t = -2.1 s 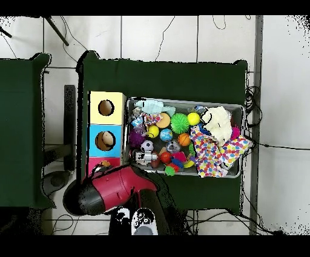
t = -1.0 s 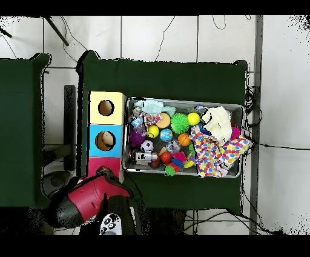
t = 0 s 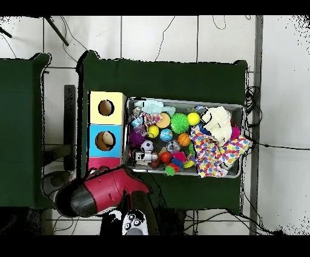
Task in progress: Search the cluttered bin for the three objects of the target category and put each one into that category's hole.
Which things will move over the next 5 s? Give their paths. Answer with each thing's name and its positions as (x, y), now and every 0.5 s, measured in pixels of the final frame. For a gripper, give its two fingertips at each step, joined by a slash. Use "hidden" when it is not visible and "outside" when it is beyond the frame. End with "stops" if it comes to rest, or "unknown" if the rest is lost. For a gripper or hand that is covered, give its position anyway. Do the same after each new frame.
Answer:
robot gripper: (97, 175)/(112, 168) (102, 166)/(115, 159) (113, 162)/(126, 155) (116, 170)/(129, 162) (123, 170)/(135, 161) (127, 162)/(139, 153) (127, 149)/(139, 140) (128, 136)/(139, 127) (133, 124)/(144, 114) (136, 118)/(147, 109) (136, 119)/(147, 109)

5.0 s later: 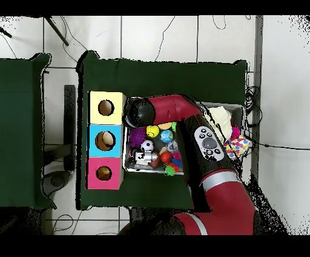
mint green cloth: hidden hidden (153, 107) (156, 107) (166, 106) (176, 106) (177, 106) stops
robot gripper: (136, 118)/(147, 109) (136, 121)/(147, 111) (137, 124)/(148, 114) (143, 123)/(154, 114) (163, 122)/(174, 112) (184, 120)/(195, 110) (185, 118)/(195, 108) (177, 121)/(188, 111) (163, 131)/(174, 121) (145, 146)/(157, 137) (145, 147)/(156, 138)

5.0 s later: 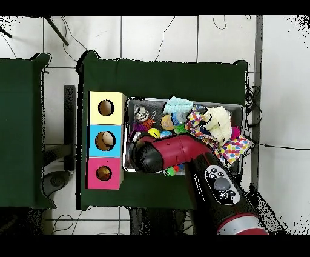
robot gripper: (145, 147)/(156, 138) (144, 144)/(156, 134) (139, 135)/(151, 126) (137, 125)/(150, 117) (141, 121)/(154, 113) (141, 122)/(154, 115) (141, 124)/(155, 117) (143, 126)/(156, 119) (148, 127)/(162, 120) (150, 126)/(164, 119) (148, 129)/(162, 122)

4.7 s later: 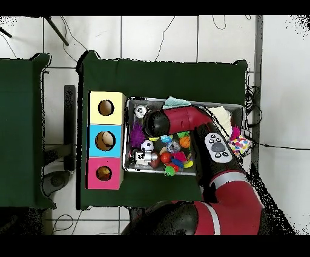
orange striped tiger plush: hidden hidden hidden hidden hidden hidden hidden hidden hidden (119, 145) (126, 151)
robot gripper: (150, 127)/(164, 120) (147, 130)/(161, 124) (148, 130)/(159, 125) (149, 129)/(158, 125) (148, 130)/(156, 126) (144, 127)/(152, 123) (133, 125)/(142, 122) (118, 132)/(128, 128) (108, 142)/(118, 138) (113, 148)/(123, 144) (120, 153)/(129, 150)

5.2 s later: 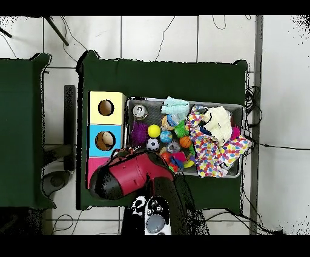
orange striped tiger plush: (129, 154) (129, 155) (124, 158) (112, 162) (110, 166) (111, 167) (110, 169) (109, 170) stops
robot gripper: (123, 156)/(133, 153) (123, 157)/(133, 154) (118, 160)/(128, 157) (106, 164)/(116, 161) (104, 168)/(114, 165) (106, 169)/(115, 166) (105, 170)/(115, 168) (103, 171)/(113, 169) stops

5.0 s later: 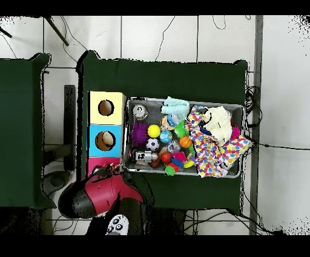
orange striped tiger plush: (109, 171) (109, 172) (106, 177) (104, 177) (105, 177) (106, 176) (110, 175) (111, 179) (110, 179) (110, 179) (106, 176)
robot gripper: (104, 171)/(113, 170) (103, 172)/(113, 172) (100, 177)/(110, 178) (99, 178)/(108, 179) (99, 178)/(109, 179) (101, 177)/(110, 178) (104, 175)/(113, 178) (104, 178)/(114, 181) (102, 179)/(113, 182) (100, 178)/(115, 183) (97, 178)/(112, 183)

